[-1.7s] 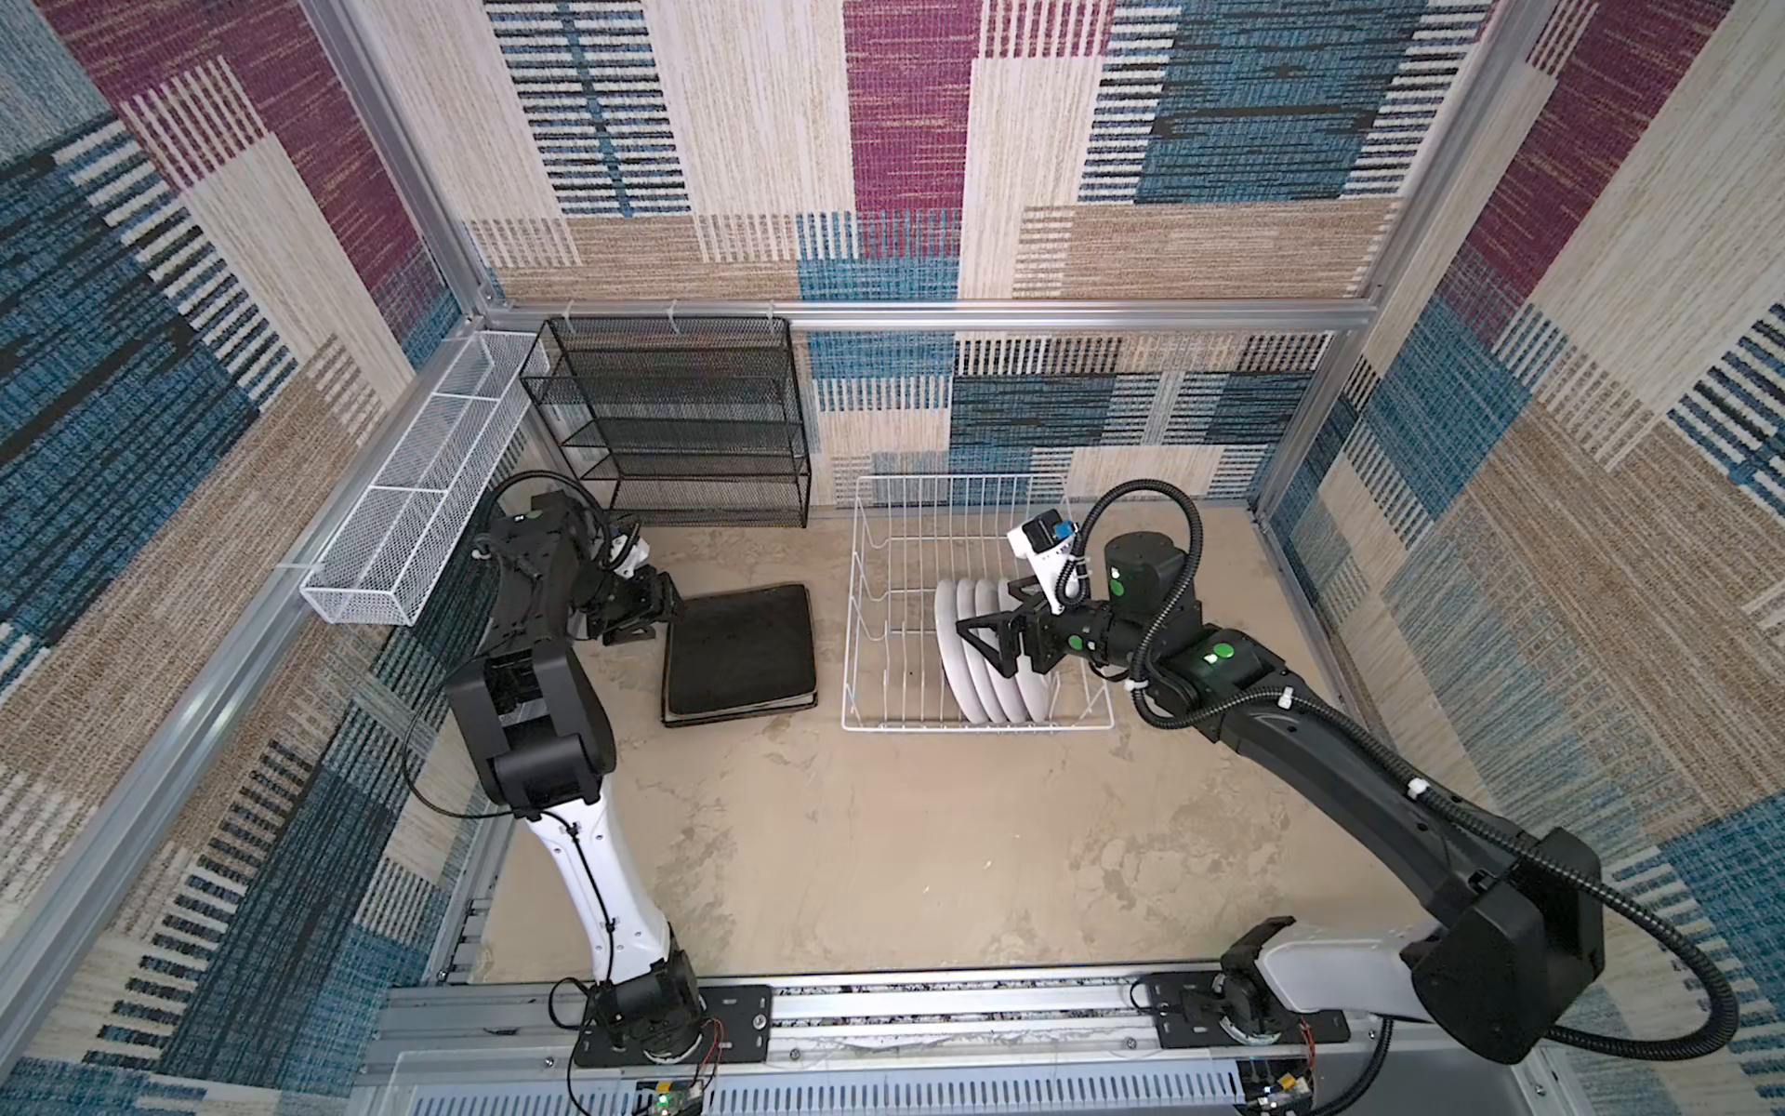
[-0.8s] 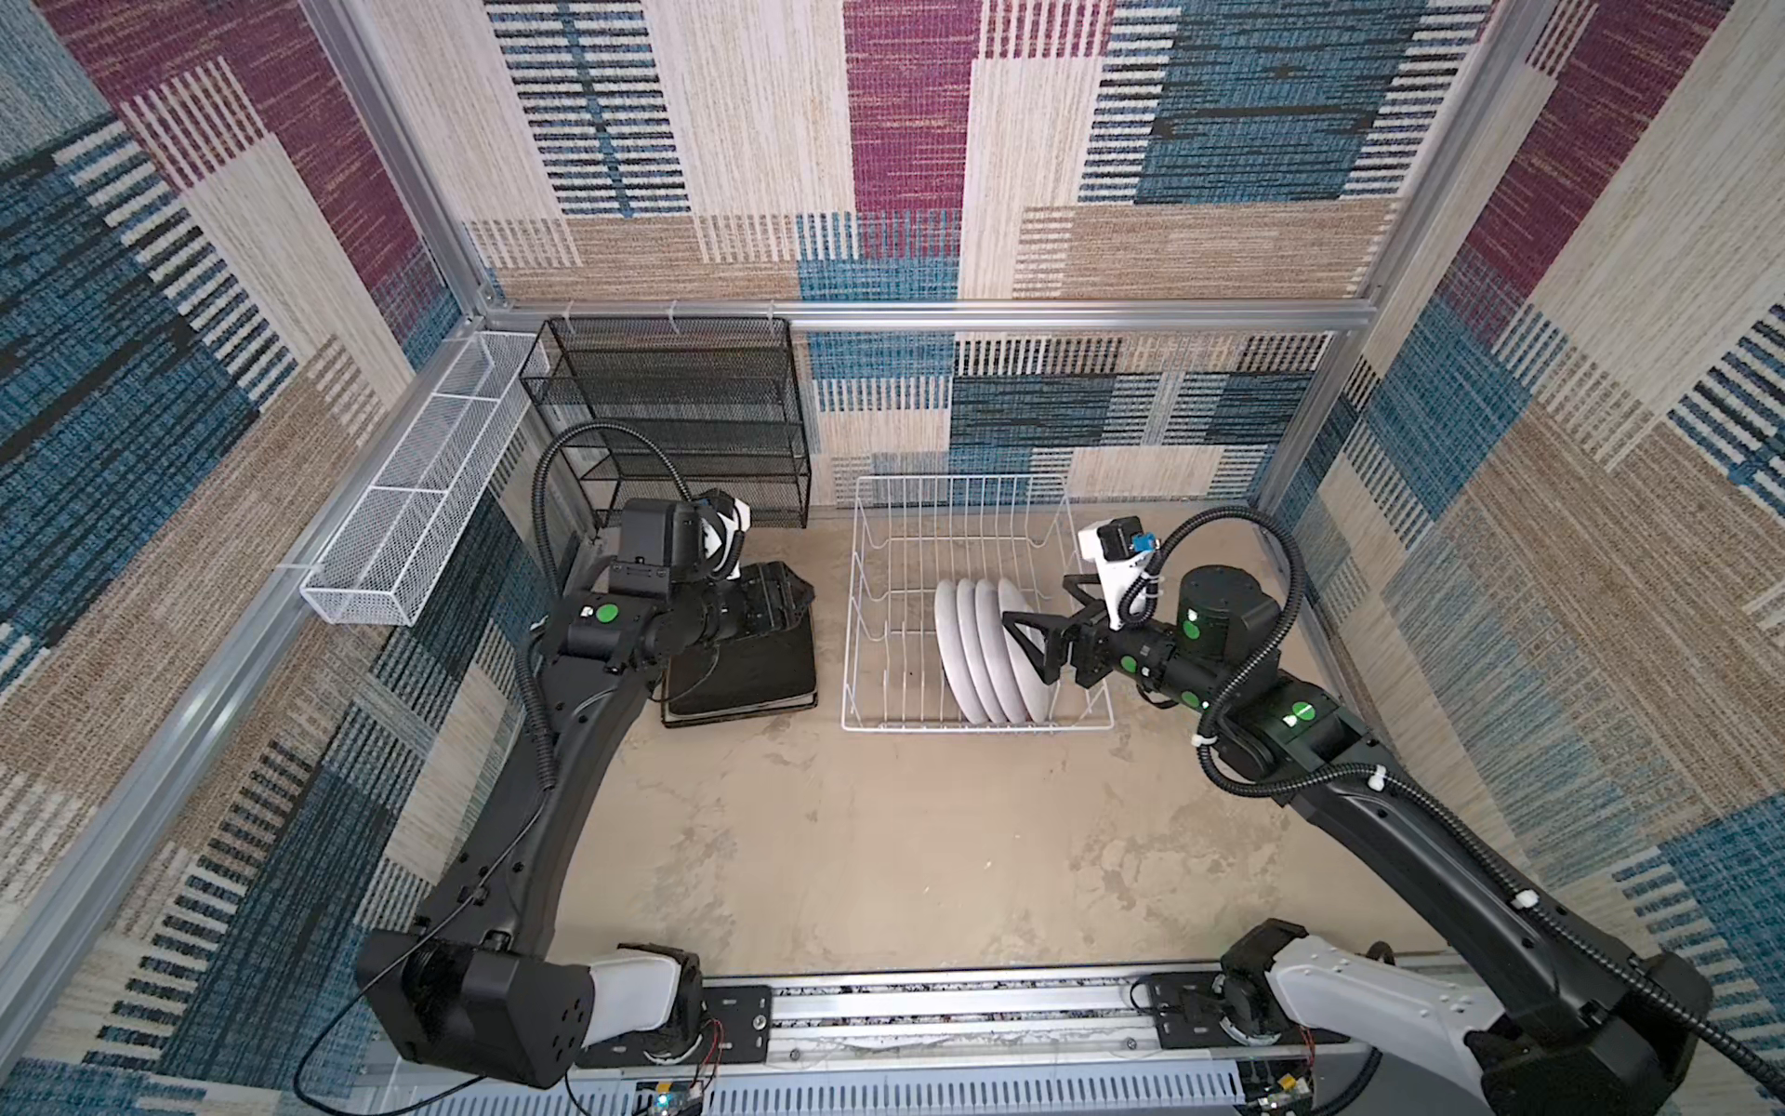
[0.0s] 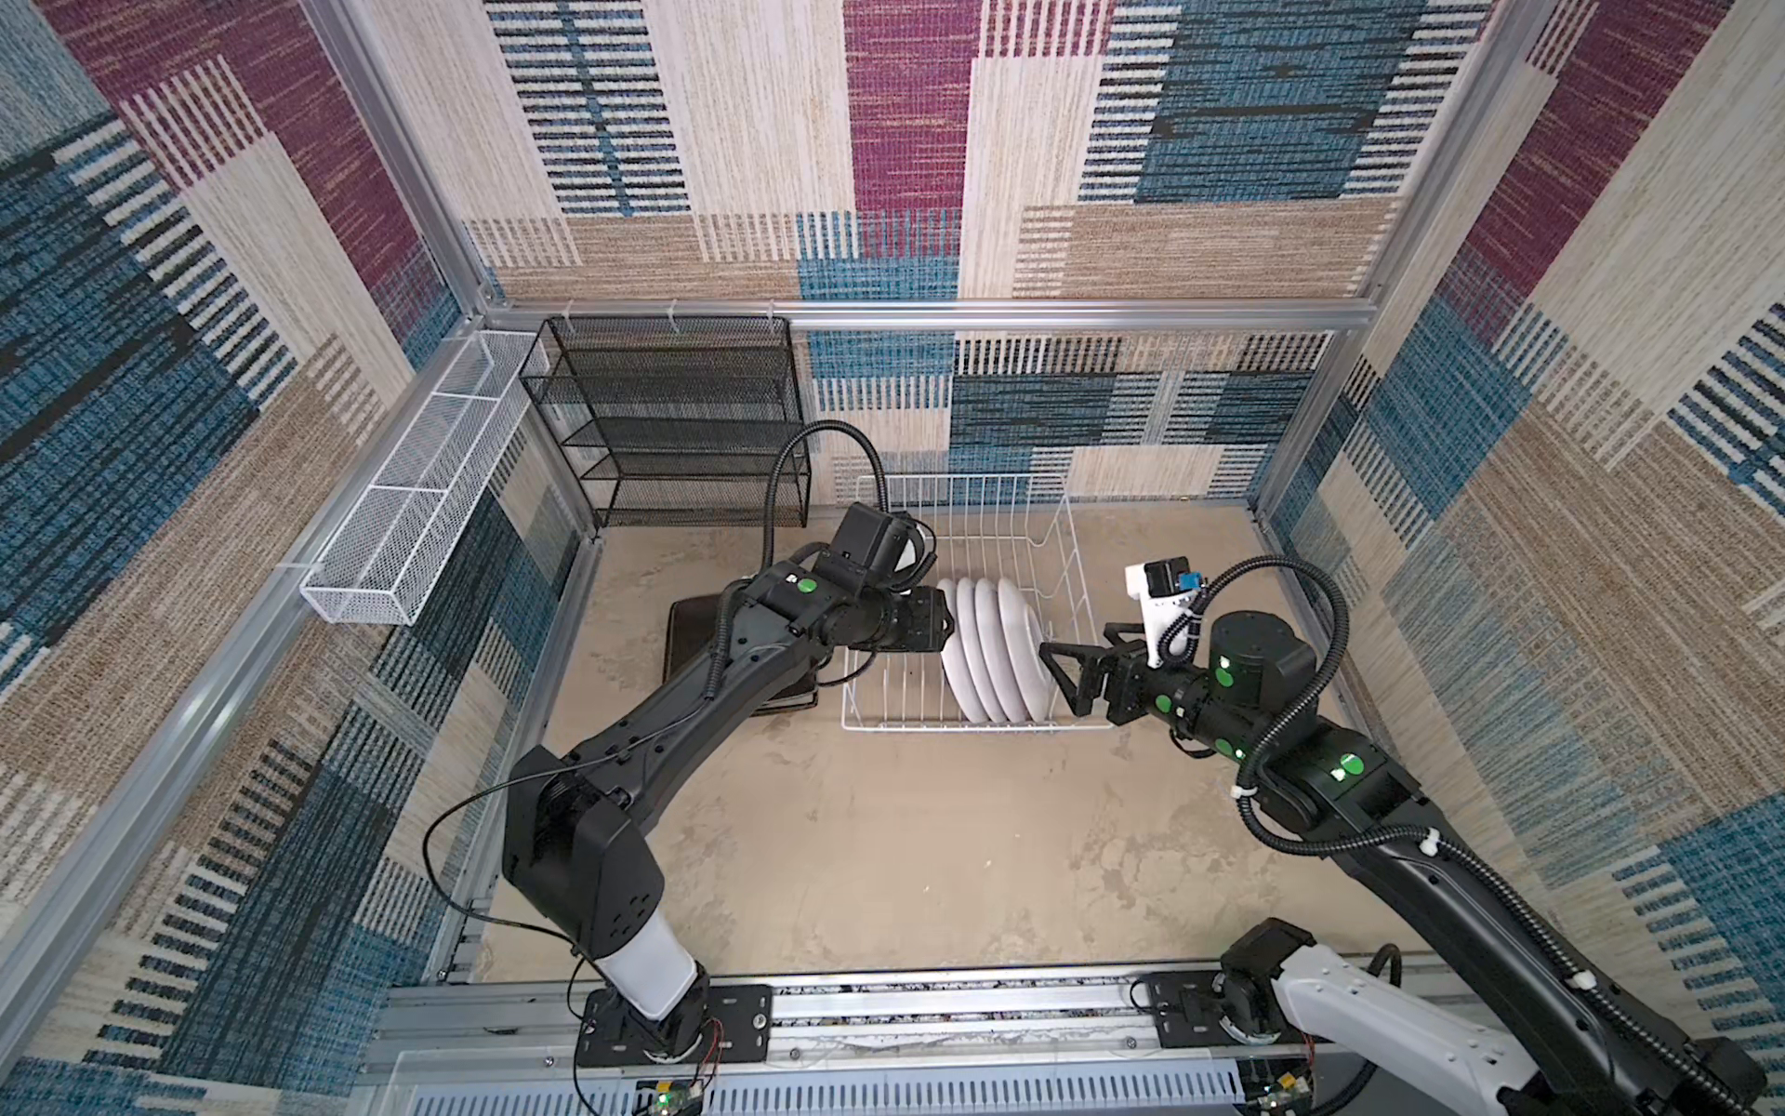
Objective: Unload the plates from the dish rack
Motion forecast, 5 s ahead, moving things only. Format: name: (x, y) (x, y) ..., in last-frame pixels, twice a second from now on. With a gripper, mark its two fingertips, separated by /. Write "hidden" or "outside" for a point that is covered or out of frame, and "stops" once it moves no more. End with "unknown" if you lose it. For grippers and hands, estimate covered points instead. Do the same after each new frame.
plate with orange sunburst pattern: (959, 653) (959, 653) (962, 653) (965, 647) (965, 647) (973, 643) (972, 635) (966, 629) (957, 624) (941, 620) (911, 608)
robot's left gripper: (913, 627)/(951, 626) (928, 628)/(954, 627) (949, 630)/(968, 628) (973, 626)/(975, 626) (972, 623)/(977, 622) (980, 623)/(984, 622) (979, 613)/(983, 611) (974, 599)/(979, 598) (963, 600)/(968, 598) (949, 603)/(953, 601) (917, 604)/(923, 603)

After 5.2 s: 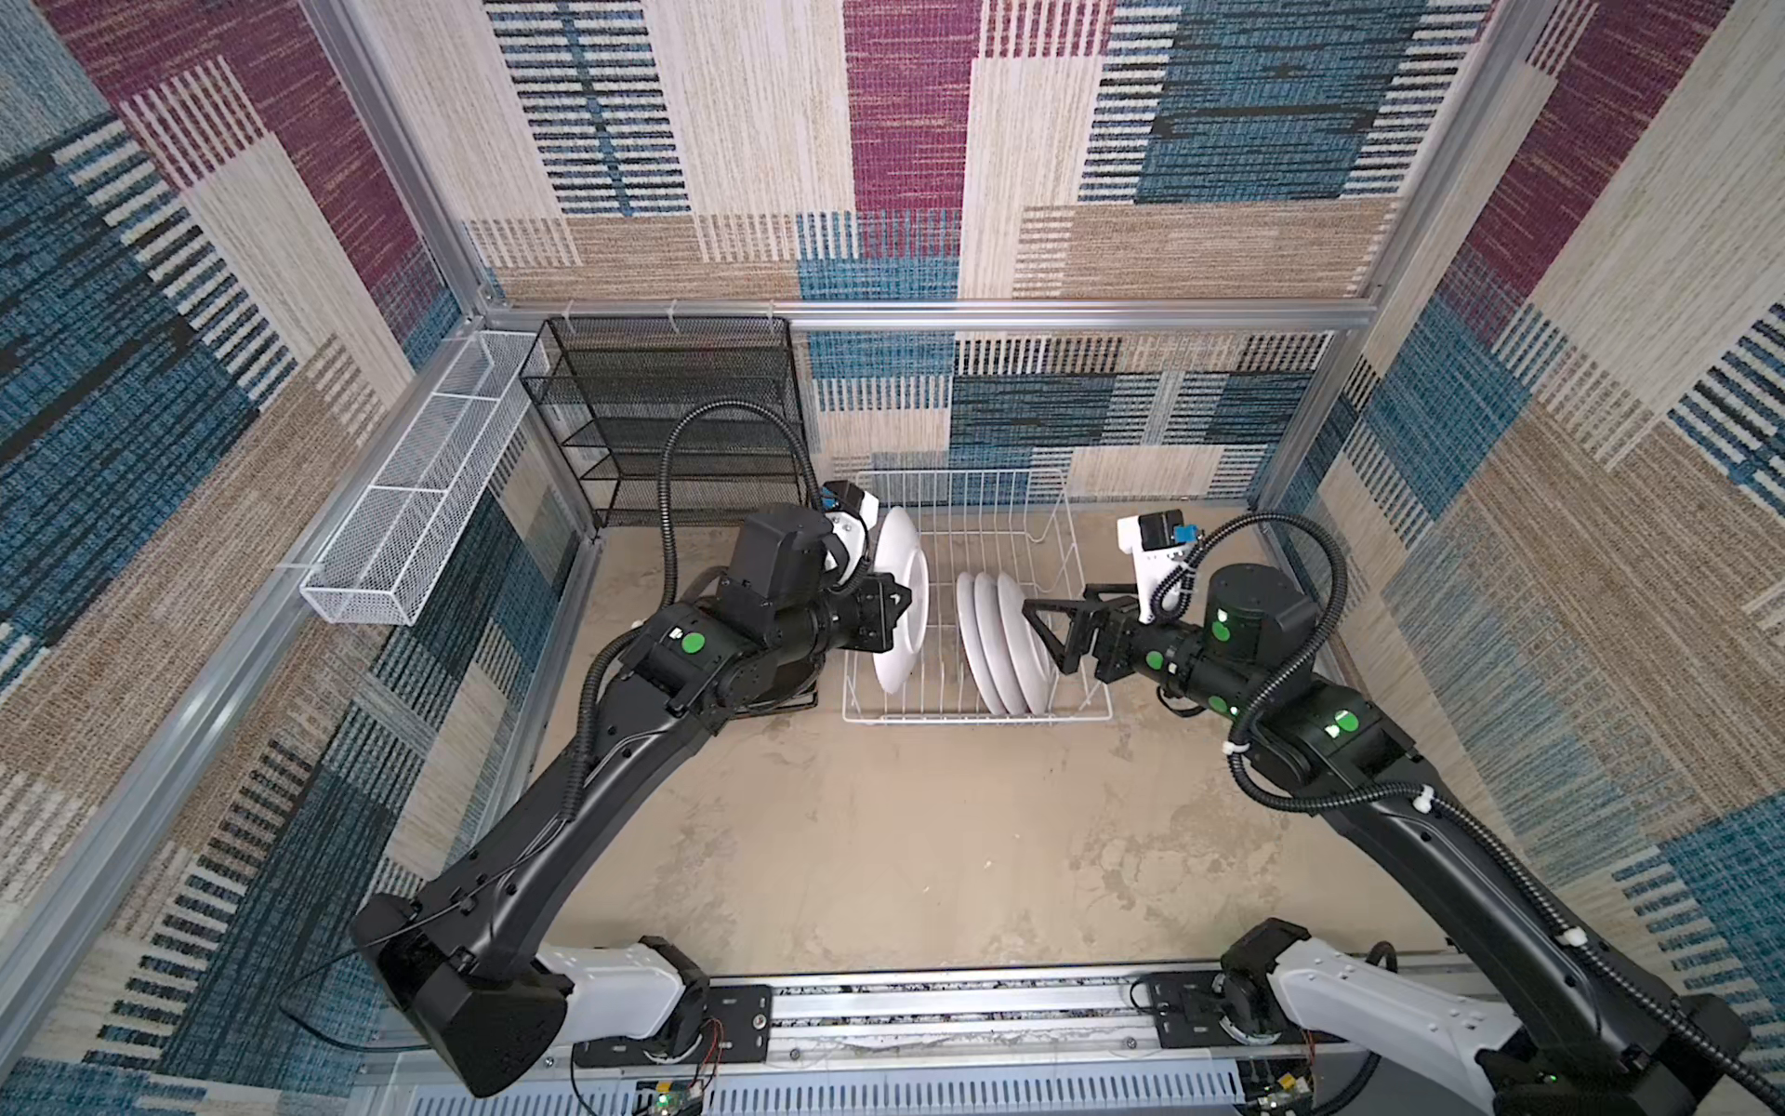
plate with orange sunburst pattern: (898, 600) (867, 600) (874, 623) (892, 629) (907, 632) (912, 636) (935, 623) (967, 605) (974, 609) (969, 617) (964, 626)
robot's left gripper: (904, 596)/(910, 596) (870, 622)/(875, 625) (871, 661)/(875, 667) (903, 668)/(905, 674) (913, 684)/(914, 690) (915, 685)/(915, 691) (903, 646)/(929, 701) (843, 628)/(915, 670) (848, 647)/(897, 633) (913, 639)/(929, 630) (915, 628)/(918, 626)
robot's right gripper: (1026, 607)/(1084, 592) (990, 546)/(1036, 552) (965, 562)/(1004, 574) (952, 587)/(982, 597) (953, 622)/(968, 628) (960, 625)/(962, 626) (979, 605)/(982, 607) (1030, 587)/(1033, 590) (1025, 597)/(1028, 599) stops

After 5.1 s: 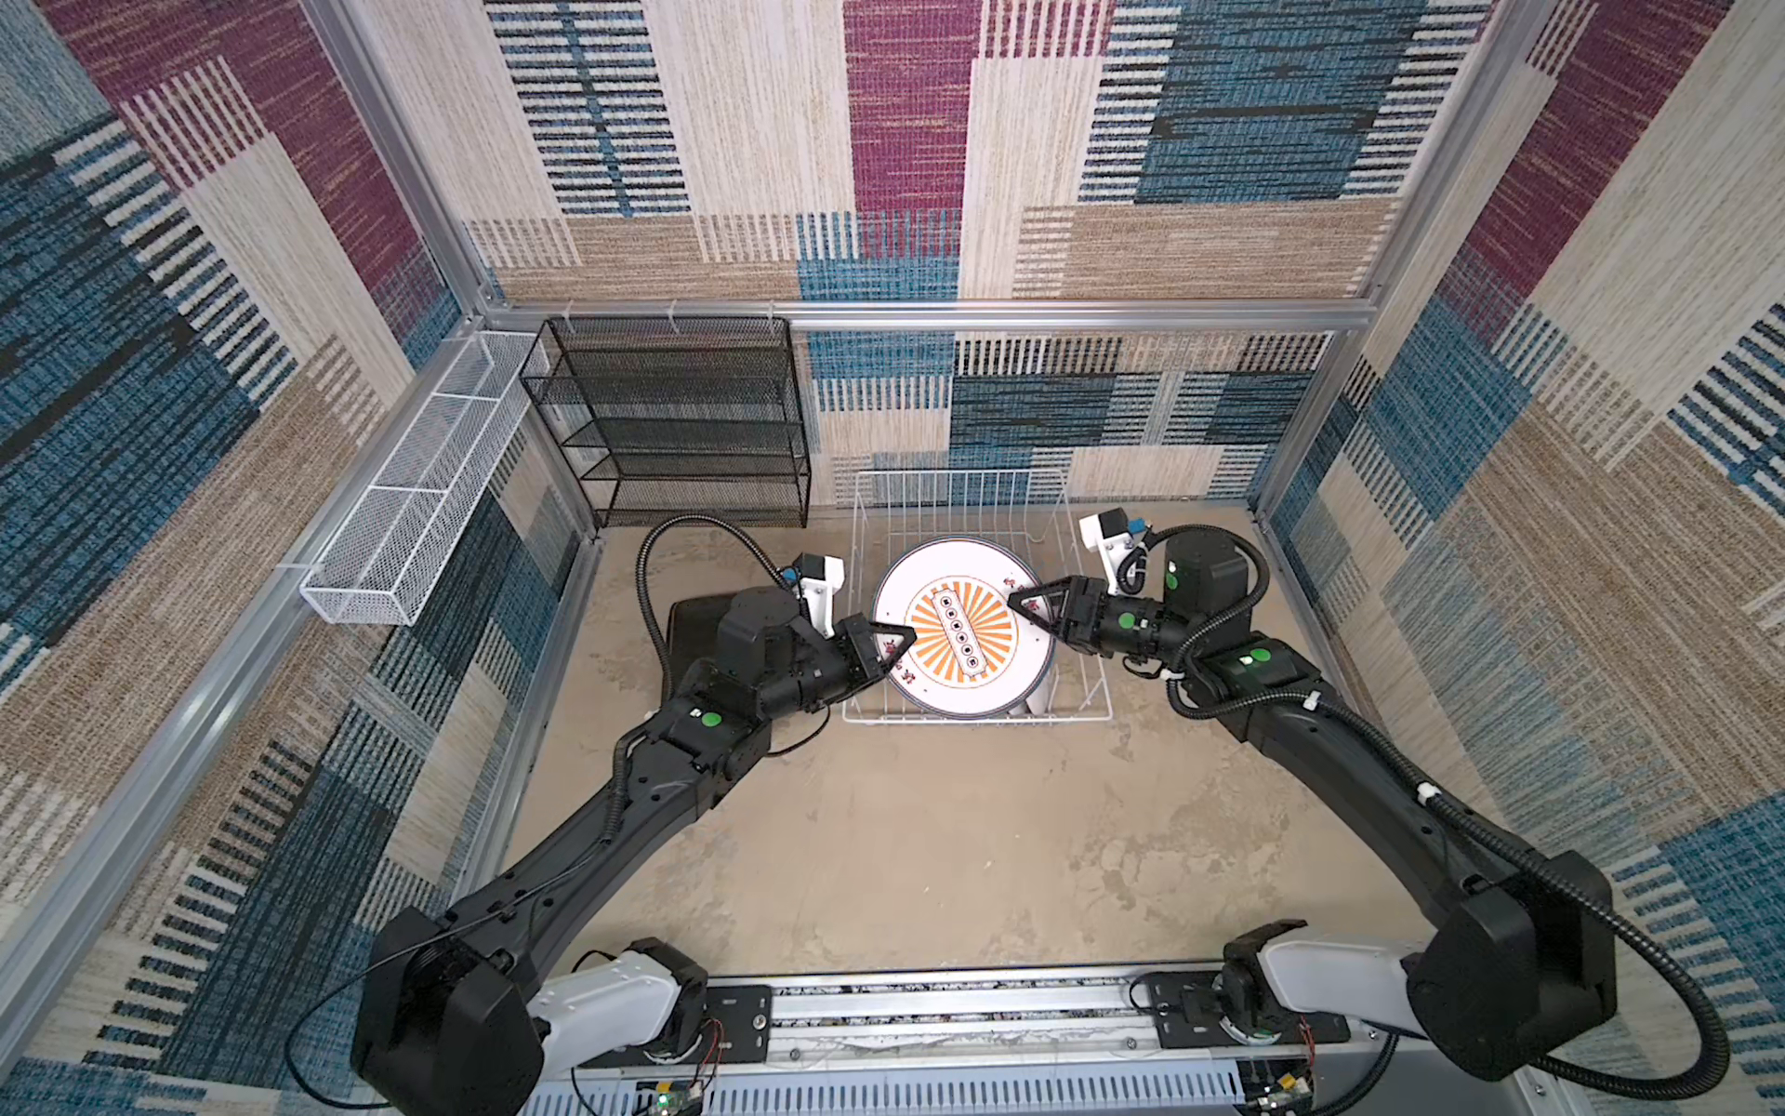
plate with orange sunburst pattern: (962, 628) (942, 695) (921, 765) (901, 836) (911, 843) stops
robot's left gripper: (910, 635)/(913, 633) (884, 674)/(887, 672) (853, 760)/(857, 758) (845, 835)/(848, 833) (860, 840)/(864, 838) (871, 832)/(884, 824) (850, 837)/(886, 816) (815, 814)/(861, 791) (828, 711)/(877, 693) (895, 654)/(938, 644) (938, 643)/(964, 636)
robot's right gripper: (1011, 599)/(1023, 607) (1031, 590)/(1074, 573) (1050, 675)/(1093, 615) (1040, 743)/(1072, 667) (1036, 749)/(1069, 674) (1034, 745)/(1070, 672) (1032, 739)/(1068, 667) (1034, 730)/(1076, 662) (1036, 712)/(1088, 656) (1039, 698)/(1098, 656) (1042, 690)/(1104, 652)

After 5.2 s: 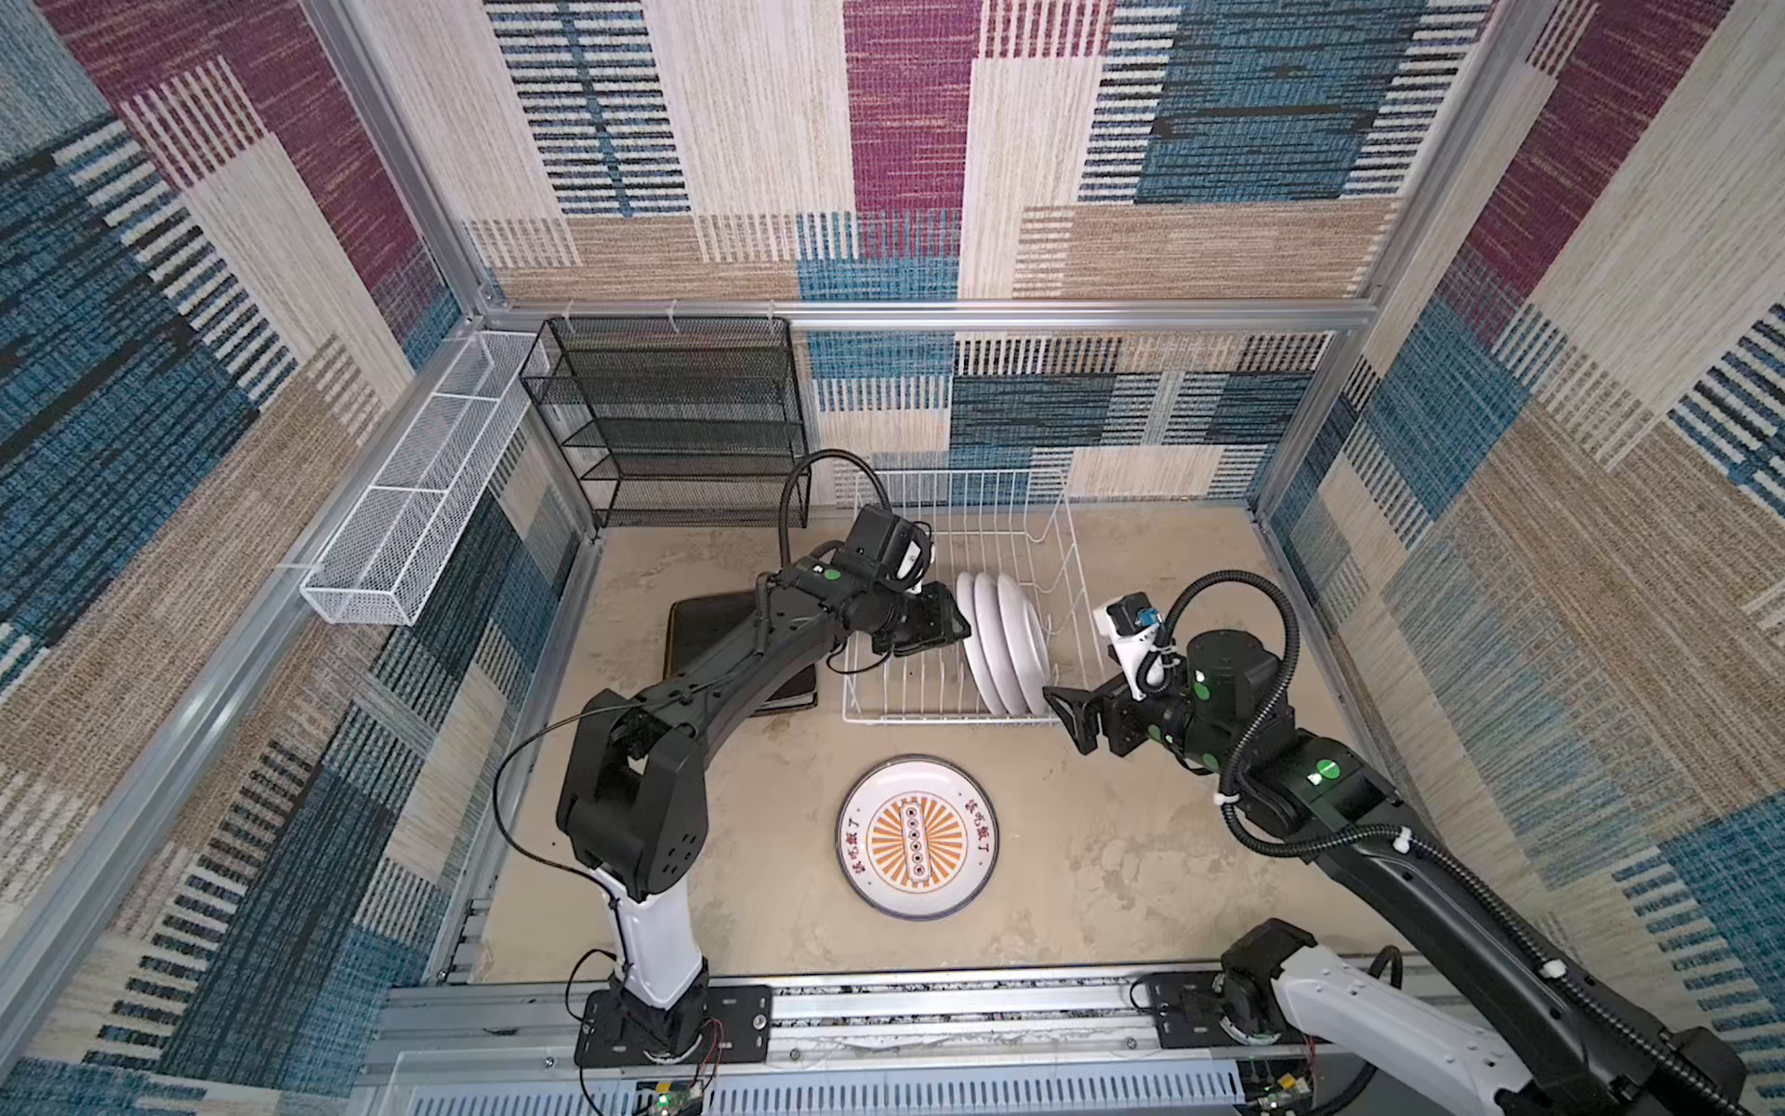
white plate with black characters: (979, 644) (979, 644) (979, 644) (980, 640) (982, 634) (984, 627) (973, 623) (952, 611) (901, 579) (884, 581) (912, 604)
robot's left gripper: (945, 639)/(970, 632) (960, 636)/(981, 630) (977, 636)/(987, 632) (990, 626)/(995, 624) (993, 618)/(997, 615) (991, 608)/(996, 606) (978, 611)/(983, 608) (961, 604)/(966, 601) (910, 585)/(917, 584) (879, 606)/(886, 610) (903, 650)/(908, 656)
robot's right gripper: (1045, 691)/(1108, 652) (1051, 687)/(1116, 646) (1056, 685)/(1122, 644) (1063, 683)/(1130, 641) (1064, 676)/(1133, 634) (1068, 669)/(1138, 630) (1071, 664)/(1141, 630) (1057, 662)/(1122, 627) (1045, 636)/(1105, 610) (1044, 550)/(1098, 545) (1016, 559)/(1050, 572)

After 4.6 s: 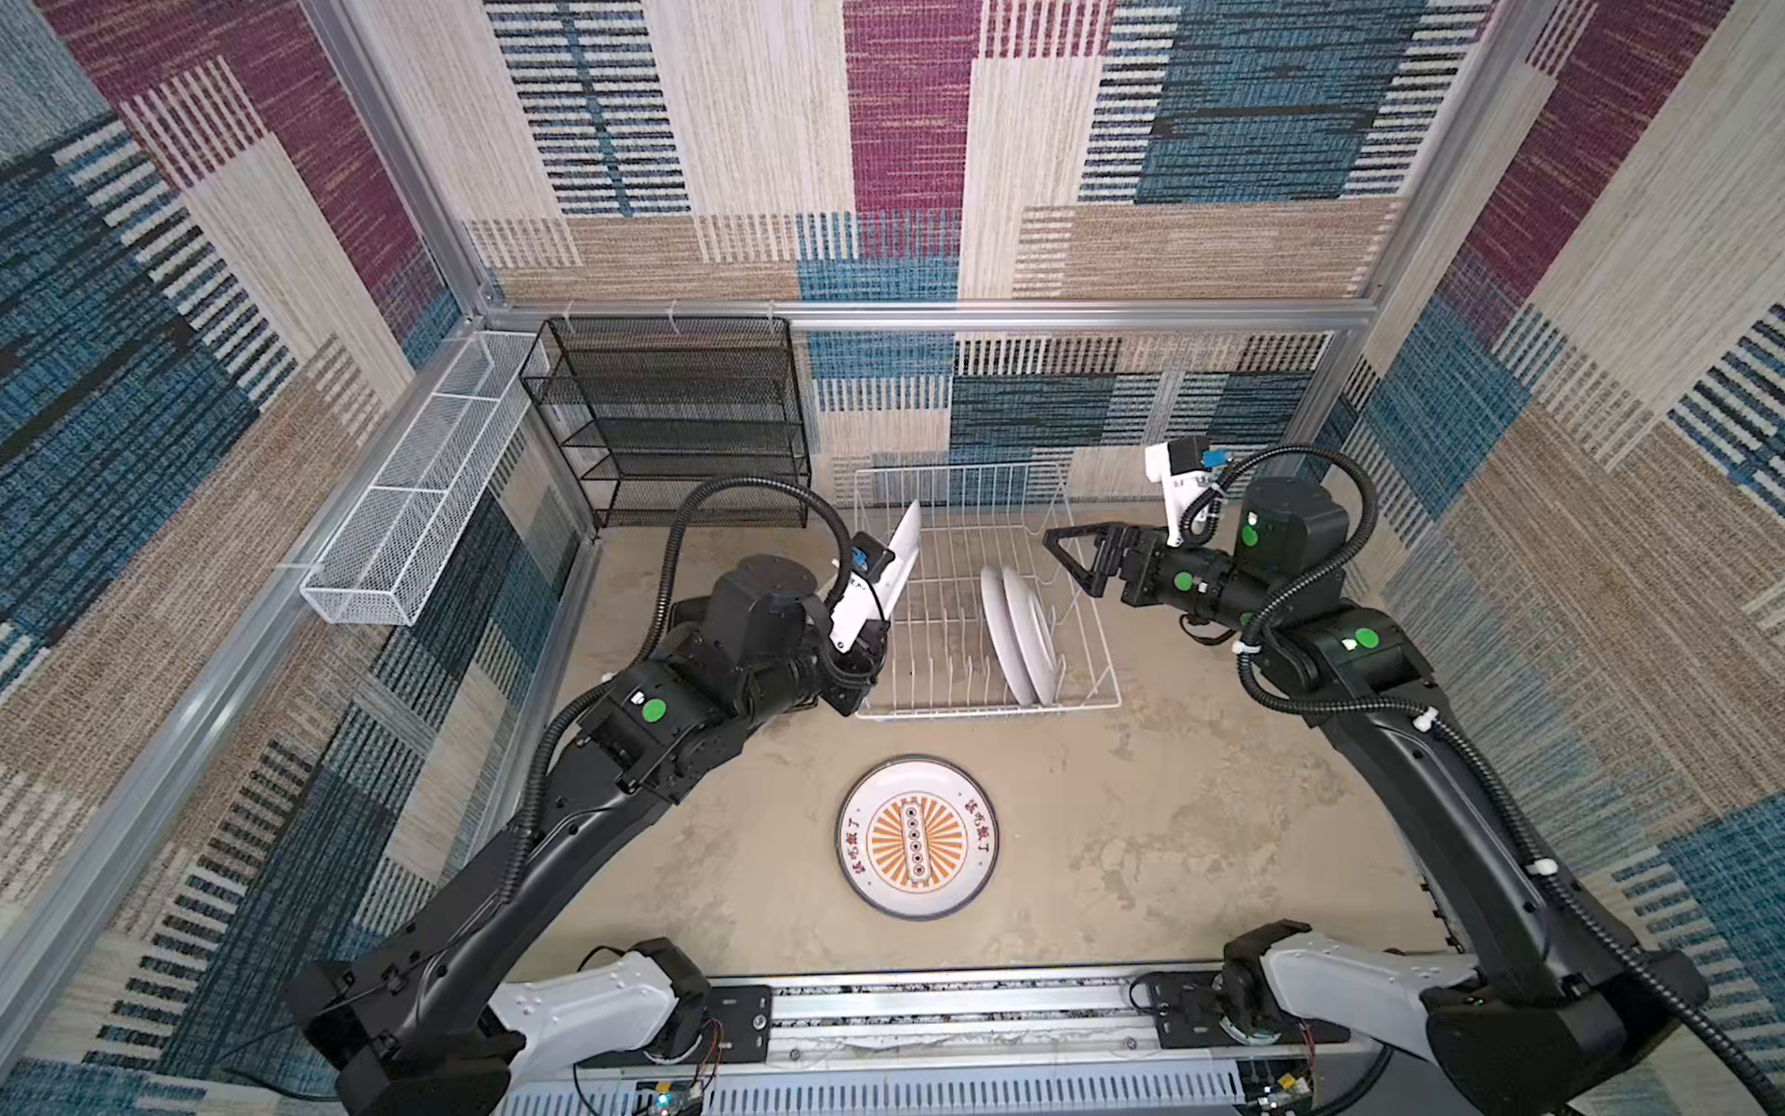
white plate with black characters: (881, 583) (923, 612) (934, 624) (960, 635) (965, 634) (968, 636) (984, 606) (995, 595) (990, 602) (981, 613) (973, 615)
robot's left gripper: (880, 621)/(886, 626) (912, 657)/(915, 664) (925, 669)/(927, 675) (947, 678)/(947, 684) (955, 672)/(955, 678) (954, 675)/(954, 686) (943, 641)/(967, 699) (837, 601)/(912, 636) (827, 634)/(882, 621) (897, 635)/(926, 617) (931, 625)/(938, 620)
robot's right gripper: (1046, 538)/(1094, 540) (1015, 565)/(1048, 578) (1006, 598)/(1036, 612) (1003, 623)/(1025, 636) (1005, 631)/(1013, 637) (1010, 634)/(1012, 636) (1031, 599)/(1035, 601) (1040, 587)/(1043, 589) (1035, 595)/(1038, 597) (1024, 606)/(1026, 608) (1012, 608)/(1014, 610)

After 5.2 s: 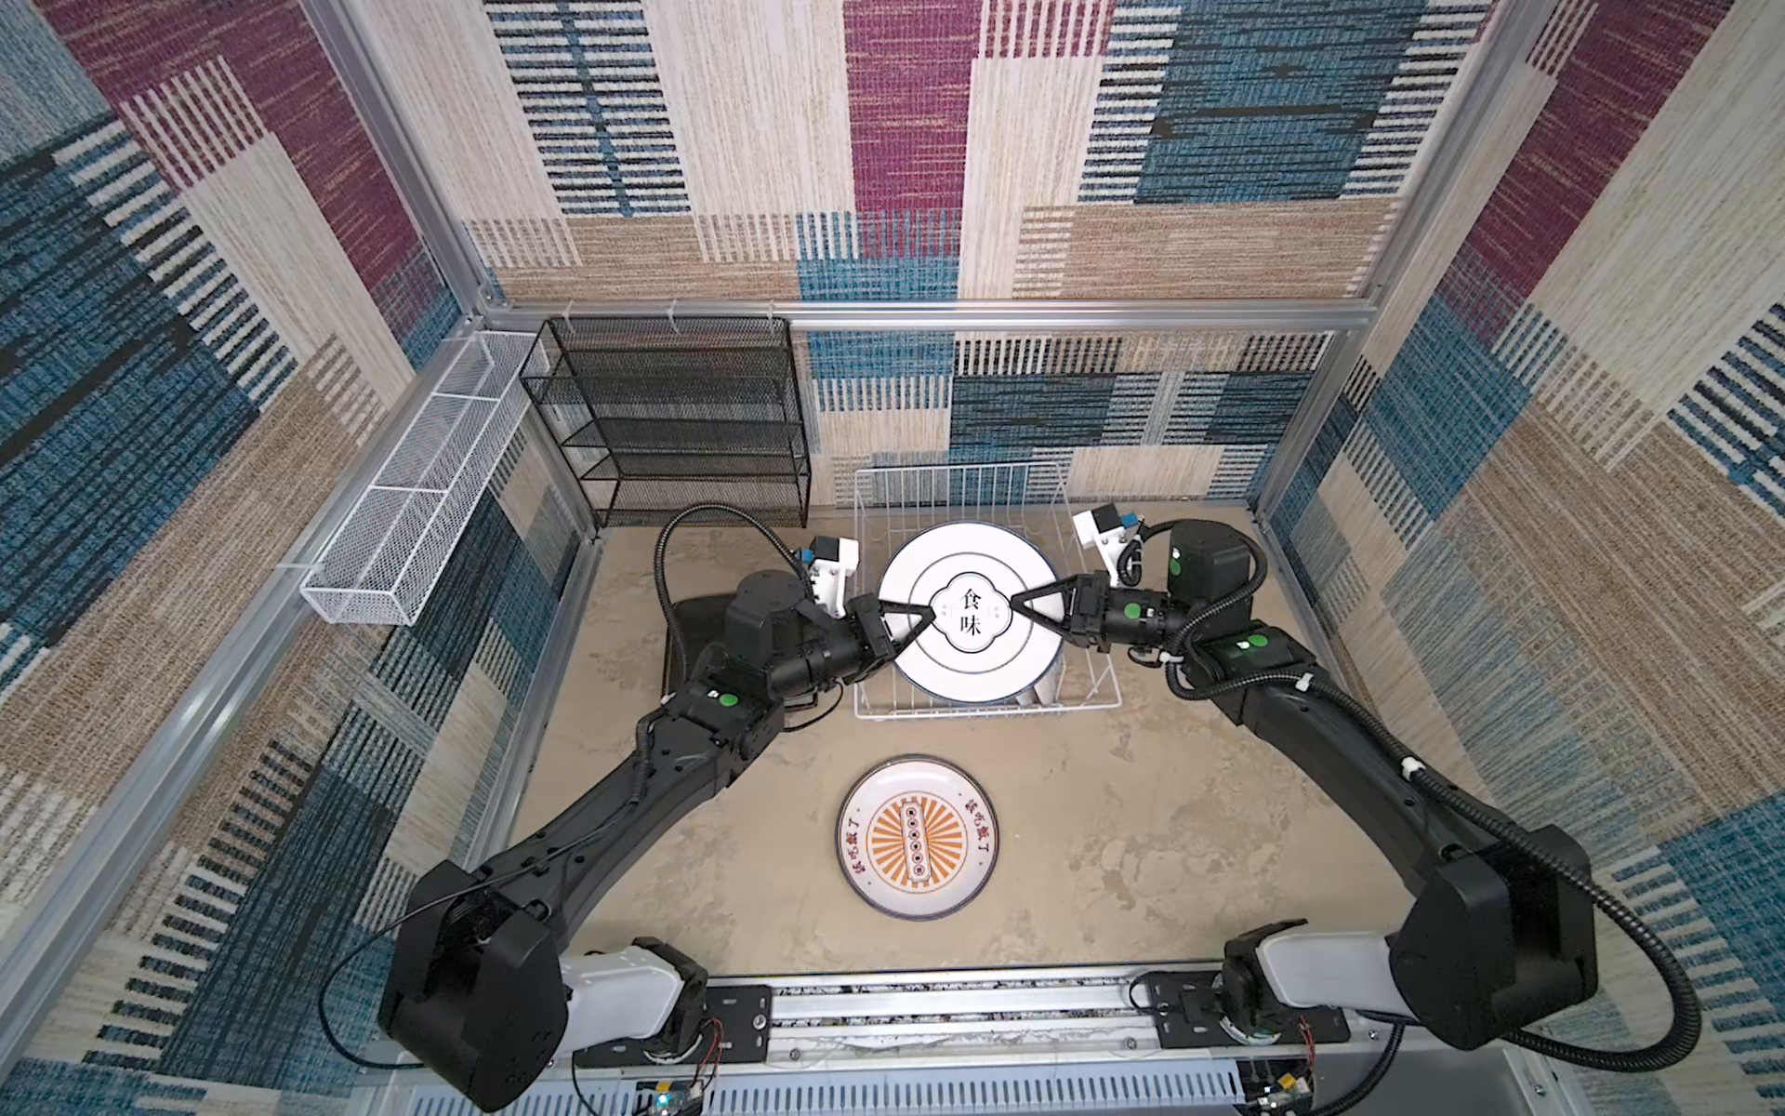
white plate with black characters: (971, 611) (959, 619) (934, 689) (909, 759) (884, 829) (889, 831) (894, 833) (898, 833) (902, 829) stops
robot's left gripper: (931, 618)/(934, 616) (917, 622)/(920, 619) (892, 657)/(895, 655) (847, 764)/(852, 762) (840, 824)/(844, 822) (851, 831)/(855, 827) (854, 832)/(862, 826) (841, 828)/(864, 811) stops
robot's right gripper: (1011, 603)/(1013, 605) (1027, 578)/(1047, 587) (1057, 590)/(1104, 575) (1063, 659)/(1109, 599) (1066, 730)/(1101, 656) (1051, 764)/(1079, 691) (1046, 745)/(1079, 674) stops

